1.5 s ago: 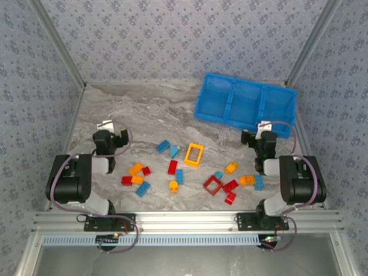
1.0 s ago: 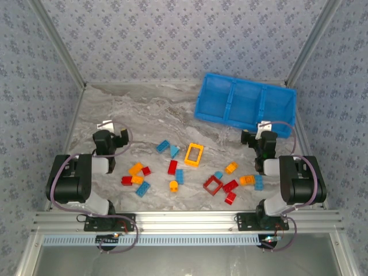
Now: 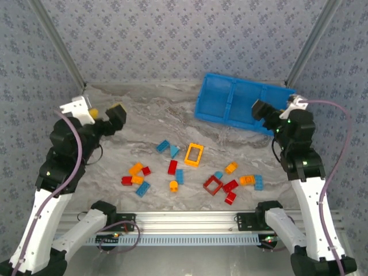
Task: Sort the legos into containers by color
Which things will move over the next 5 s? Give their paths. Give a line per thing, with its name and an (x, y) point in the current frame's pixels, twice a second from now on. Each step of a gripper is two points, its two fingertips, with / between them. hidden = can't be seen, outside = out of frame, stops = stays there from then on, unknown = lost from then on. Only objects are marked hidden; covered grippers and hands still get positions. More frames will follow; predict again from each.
blue three-compartment bin: (246, 105) (246, 105) (246, 105) (232, 105) (215, 106) (200, 106) (187, 106) stops
robot's left gripper: (99, 110)/(121, 105) (118, 158)/(137, 154) (157, 157)/(177, 162) (166, 150)/(187, 156) (162, 149)/(183, 153) (155, 149)/(175, 152) (148, 152)/(169, 154) (142, 155)/(164, 156) (134, 155)/(157, 155) (133, 160)/(155, 159) (146, 163)/(167, 164)
robot's right gripper: (259, 102)/(279, 111) (240, 116)/(260, 121) (253, 108)/(269, 114) (255, 110)/(264, 113) (249, 109)/(253, 110) (215, 108)/(219, 108) (202, 109)/(206, 109) (199, 93)/(210, 93) (206, 127)/(219, 124) (217, 162)/(228, 159) (224, 170)/(237, 170)

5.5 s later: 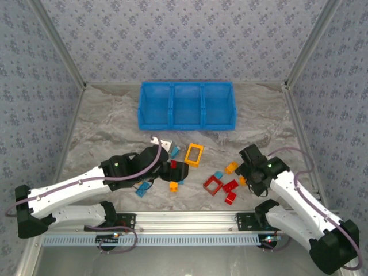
large orange brick: (247, 180) (247, 180) (247, 179) (227, 134) (220, 114) (219, 117) stops
robot's left gripper: (165, 163)/(185, 168) (173, 163)/(192, 170) (174, 162)/(193, 169) (173, 142)/(195, 146) (171, 140)/(194, 143) (169, 142)/(192, 145) (167, 146)/(188, 149) (132, 161)/(153, 155) (118, 190)/(127, 171) (122, 192)/(124, 175) (125, 188)/(126, 174)
robot's right gripper: (241, 174)/(254, 187) (242, 172)/(249, 186) (245, 175)/(248, 180) (222, 121)/(227, 124) (218, 112)/(225, 113) (216, 111)/(227, 114) (241, 109)/(253, 113) (211, 148)/(223, 147) (193, 164)/(205, 159) (193, 166)/(203, 161) (183, 186)/(189, 176)

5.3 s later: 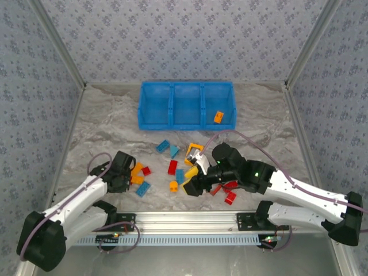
red brick: (127, 181) hidden (154, 106) (156, 110) (159, 115) stops
long blue brick: hidden hidden hidden hidden (259, 182) (259, 182) (259, 182) (255, 179) (250, 178) (248, 181) (249, 181)
robot's left gripper: (125, 184)/(126, 177) (125, 144)/(129, 139) (151, 106)/(155, 104) (153, 116)/(162, 113) (149, 107)/(163, 103) (179, 126)/(198, 131) (179, 150)/(198, 156) (180, 147)/(199, 153) (179, 147)/(198, 154) (182, 153)/(200, 162) (182, 153)/(200, 161)
robot's right gripper: (181, 187)/(186, 177) (177, 174)/(185, 163) (134, 162)/(145, 147) (146, 157)/(158, 144) (181, 137)/(198, 133) (253, 161)/(267, 171) (250, 171)/(263, 181) (248, 169)/(259, 178) (243, 168)/(253, 175) (240, 174)/(252, 180) (243, 177)/(250, 180)

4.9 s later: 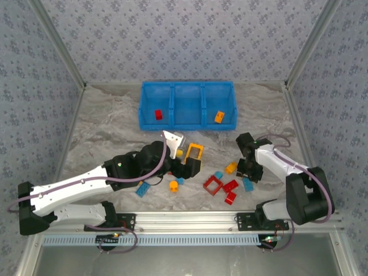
long blue brick: (247, 183) (253, 176) (253, 175) (252, 175) (250, 175) hidden (186, 114) (184, 116) stops
robot's left gripper: (182, 154)/(200, 161) (183, 153)/(200, 161) (184, 153)/(201, 161) (184, 154)/(201, 161) (188, 158)/(204, 166) (169, 145)/(189, 150) (152, 137)/(174, 139) (155, 138)/(177, 140) (149, 142)/(171, 142) (138, 163)/(155, 158) (140, 171)/(155, 166)
robot's right gripper: (242, 177)/(250, 180) (250, 169)/(256, 174) (249, 166)/(259, 174) (246, 172)/(257, 178) (246, 174)/(252, 176) (212, 134)/(219, 134) (181, 110)/(187, 109) (181, 115)/(190, 115) (179, 95)/(189, 95) (186, 150)/(196, 144) (180, 186)/(192, 173)

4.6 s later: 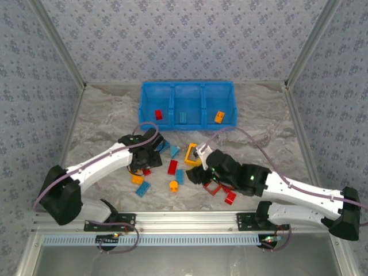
small red brick: (146, 171) (146, 171) hidden hidden hidden hidden (165, 101) stops
yellow window frame piece: (194, 155) (194, 155) (194, 155) (194, 155) (194, 155) (194, 155) (194, 155) (194, 155) (195, 155) (205, 150) (212, 113)
robot's left gripper: (139, 168)/(155, 163) (142, 172)/(155, 167) (143, 173)/(155, 169) (147, 163)/(154, 162) (150, 112)/(156, 110) (156, 103)/(163, 101) (155, 106)/(164, 103) (152, 110)/(168, 108) (158, 155)/(172, 159) (167, 156)/(181, 161) (176, 134)/(192, 138)
robot's right gripper: (187, 169)/(197, 162) (178, 185)/(191, 172) (179, 183)/(191, 171) (180, 179)/(194, 167) (174, 147)/(190, 138) (171, 135)/(187, 128) (189, 135)/(200, 135) (200, 151)/(207, 153) (199, 154)/(204, 156) (215, 143)/(217, 143) (225, 100)/(226, 100)

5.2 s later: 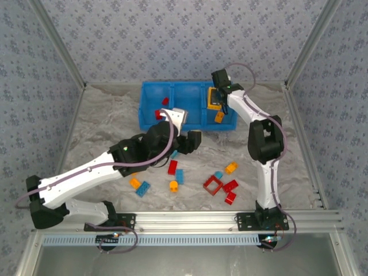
red window frame piece: (213, 185) (213, 185) (213, 185) (213, 185) (213, 185) (213, 185) (213, 185) (213, 185) (209, 178) hidden hidden
robot's left gripper: (181, 128)/(198, 132) (208, 126)/(226, 134) (206, 125)/(224, 134) (200, 127)/(218, 134) (178, 144)/(195, 148) (198, 173)/(208, 177) (202, 175)/(211, 178) (204, 180)/(210, 182) (202, 174)/(202, 174) (147, 123)/(147, 123) (151, 94)/(151, 94)
robot's right gripper: (220, 98)/(222, 98) (219, 97)/(221, 98) (218, 103)/(222, 104) (218, 86)/(223, 86) (221, 109)/(230, 107) (233, 162)/(240, 160) (231, 170)/(237, 169) (231, 171)/(237, 170) (225, 170)/(231, 168) (177, 157)/(183, 153) (171, 133)/(179, 129)

